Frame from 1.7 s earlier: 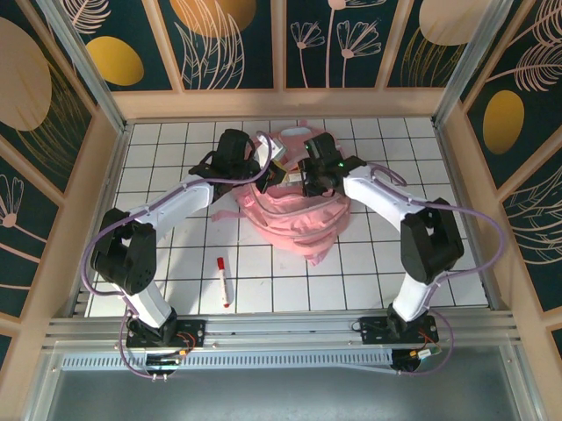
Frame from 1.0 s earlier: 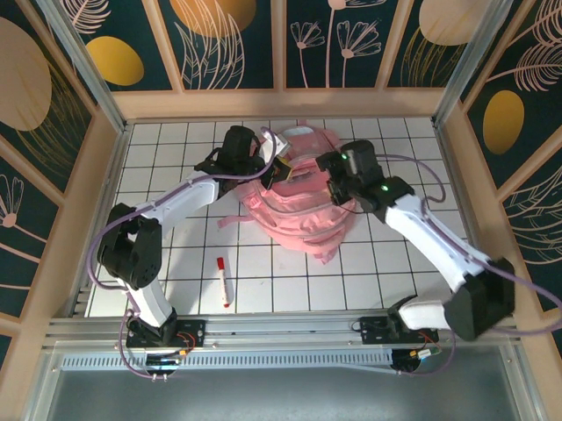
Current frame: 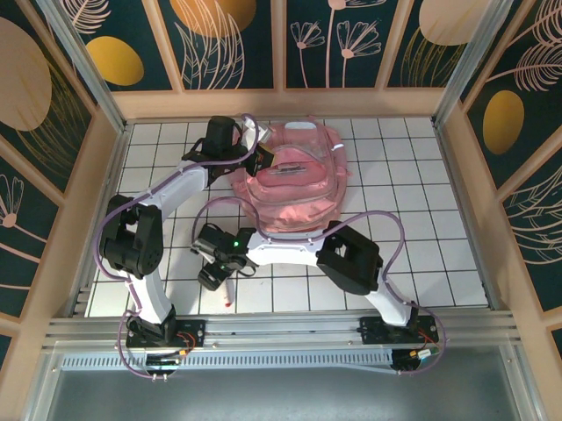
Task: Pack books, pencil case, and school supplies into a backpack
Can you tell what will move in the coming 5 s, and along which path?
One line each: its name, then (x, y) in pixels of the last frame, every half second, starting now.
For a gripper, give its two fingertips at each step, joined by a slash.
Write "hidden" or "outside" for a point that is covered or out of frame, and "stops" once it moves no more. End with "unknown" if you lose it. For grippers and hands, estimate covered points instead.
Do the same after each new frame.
pink backpack: (290, 180) (289, 180) (289, 180) (288, 183) (287, 186) (286, 187) (285, 186) (286, 186) (290, 182) (305, 175) (311, 173)
white marker with red cap: (225, 282) (239, 268) (254, 255) (272, 208) hidden hidden hidden hidden hidden hidden hidden
robot's left gripper: (275, 154)/(275, 154) (274, 155)/(275, 155) (274, 157)/(274, 157) (275, 157)/(275, 158) (275, 159)/(276, 159) (273, 154)/(275, 158) (247, 147)/(261, 159) (234, 162)/(249, 167) (254, 191)/(265, 197) (270, 192)/(280, 208) (290, 178)/(287, 197)
robot's right gripper: (206, 281)/(220, 262) (226, 271)/(232, 265) (244, 268)/(246, 265) (278, 178)/(279, 173) (288, 175)/(288, 169) (285, 181)/(287, 161) (296, 205)/(301, 182) (323, 199)/(338, 214) (337, 201)/(337, 201) (368, 160)/(373, 164) (374, 169)/(384, 177)

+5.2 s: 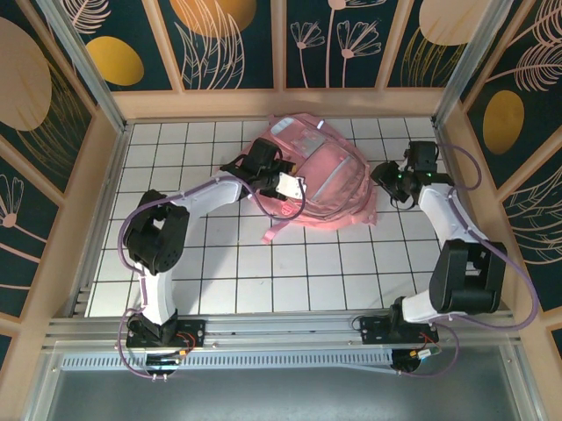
pink backpack: (311, 173) (311, 172) (311, 170) (314, 169) (321, 175) (320, 175) (307, 180) (287, 187) (280, 191) stops
robot's left gripper: (295, 171)/(290, 189) (302, 180)/(296, 195) (304, 187)/(304, 188) (313, 186)/(313, 186) (316, 192)/(316, 192) (316, 192)/(316, 192) (299, 197)/(299, 197) (263, 194)/(263, 195) (269, 206)/(267, 228) (271, 217)/(271, 218) (258, 211)/(258, 211)
robot's right gripper: (375, 175)/(385, 183) (375, 174)/(385, 182) (361, 187)/(369, 194) (322, 202)/(331, 206) (325, 202)/(336, 205) (328, 202)/(330, 203) (331, 208)/(332, 208) (300, 217)/(300, 217) (269, 227)/(269, 227) (275, 226)/(275, 226) (314, 204)/(314, 204)

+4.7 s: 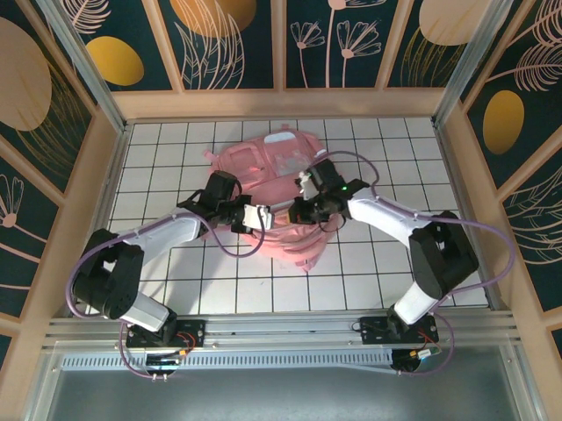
pink backpack: (275, 196) (284, 195) (293, 195) (297, 195) (297, 195) (297, 191) (289, 189) stops
robot's left gripper: (268, 215)/(268, 216) (253, 207)/(253, 207) (249, 167)/(252, 198) (273, 193)/(271, 223) (275, 209)/(275, 209) (278, 205)/(278, 205) (277, 203)/(277, 203) (272, 205)/(272, 205) (268, 198)/(269, 208) (183, 181)/(213, 193) (161, 201)/(193, 202)
robot's right gripper: (290, 218)/(290, 218) (314, 198)/(314, 198) (286, 222)/(286, 222) (280, 225)/(280, 225) (280, 224)/(280, 224) (303, 217)/(303, 217) (309, 216)/(309, 216) (326, 210)/(326, 210) (342, 204)/(353, 204) (380, 197)/(412, 201) (375, 198)/(406, 199)

